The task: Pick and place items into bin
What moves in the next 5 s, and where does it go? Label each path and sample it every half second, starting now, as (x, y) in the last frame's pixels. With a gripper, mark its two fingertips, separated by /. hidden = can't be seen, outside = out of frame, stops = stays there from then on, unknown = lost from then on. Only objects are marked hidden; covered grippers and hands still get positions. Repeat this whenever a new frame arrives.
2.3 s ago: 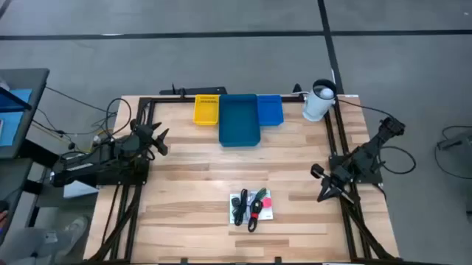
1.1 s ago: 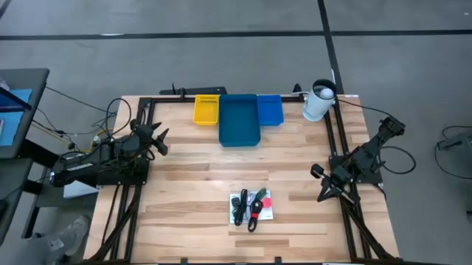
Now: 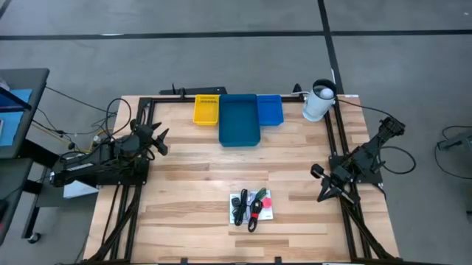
robot's left gripper: (162, 123)/(169, 129) (162, 123)/(169, 129) (162, 123)/(169, 129) (161, 123)/(167, 125) (178, 136)/(181, 142) (181, 138)/(180, 146) (188, 141)/(187, 151) (186, 135)/(186, 145) stops
robot's right gripper: (318, 201)/(318, 201) (318, 201)/(318, 201) (318, 201)/(318, 201) (318, 201)/(318, 201) (317, 201)/(317, 201) (317, 201)/(317, 201) (318, 202)/(317, 201) (326, 210)/(326, 209) (324, 193)/(324, 193) (337, 183)/(337, 182) (311, 170)/(311, 170)

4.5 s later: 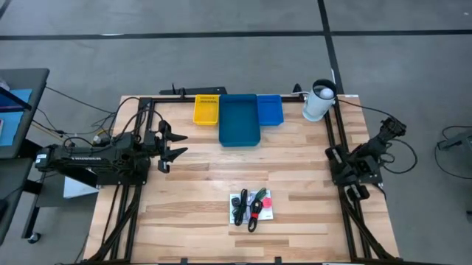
robot's right gripper: (337, 183)/(337, 182) (311, 170)/(311, 170) (290, 170)/(290, 170) (284, 180)/(284, 179) (280, 176)/(280, 174) (277, 183)/(277, 177) (279, 191)/(278, 183) (280, 198)/(280, 191) (277, 200)/(277, 191) (276, 201)/(276, 190) (272, 204)/(270, 192)

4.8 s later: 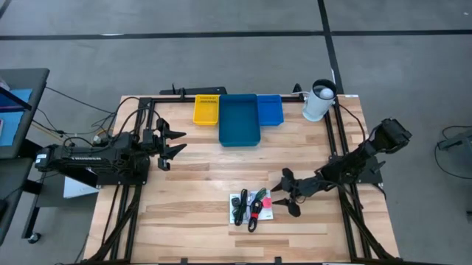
robot's right gripper: (272, 203)/(270, 192) (272, 205)/(270, 194) (272, 207)/(271, 196) (274, 209)/(272, 198) (272, 210)/(270, 198) (270, 210)/(269, 198) (267, 211)/(265, 199) (266, 210)/(265, 198) (266, 208)/(265, 200) stops

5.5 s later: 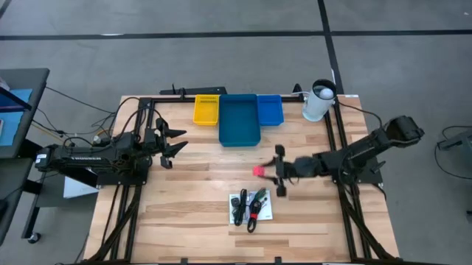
pink block: (258, 171) (246, 124) (242, 107) (249, 102) (247, 109) (247, 122) stops
robot's left gripper: (187, 131)/(188, 141) (187, 132)/(189, 141) (187, 132)/(189, 141) (188, 132)/(189, 141) (188, 132)/(189, 141) (188, 132)/(189, 142) (188, 133)/(189, 142) (189, 135)/(190, 143) (197, 141)/(198, 150) (213, 150)/(214, 158) (225, 185)/(224, 194)
robot's right gripper: (257, 174)/(257, 166) (244, 129)/(246, 121) (240, 111)/(243, 106) (248, 105)/(251, 101) (245, 111)/(248, 106) (242, 116)/(247, 108) (238, 132)/(242, 122) (261, 175)/(261, 163) (270, 185)/(273, 173) (274, 171)/(278, 159) (281, 166)/(286, 155)

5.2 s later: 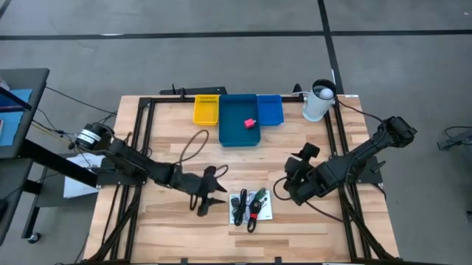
robot's left gripper: (227, 192)/(226, 202) (225, 194)/(225, 204) (224, 194)/(224, 204) (228, 192)/(228, 203) (230, 194)/(230, 205) (230, 192)/(230, 203) (232, 192)/(232, 203) (230, 190)/(232, 201) (232, 192)/(233, 203) stops

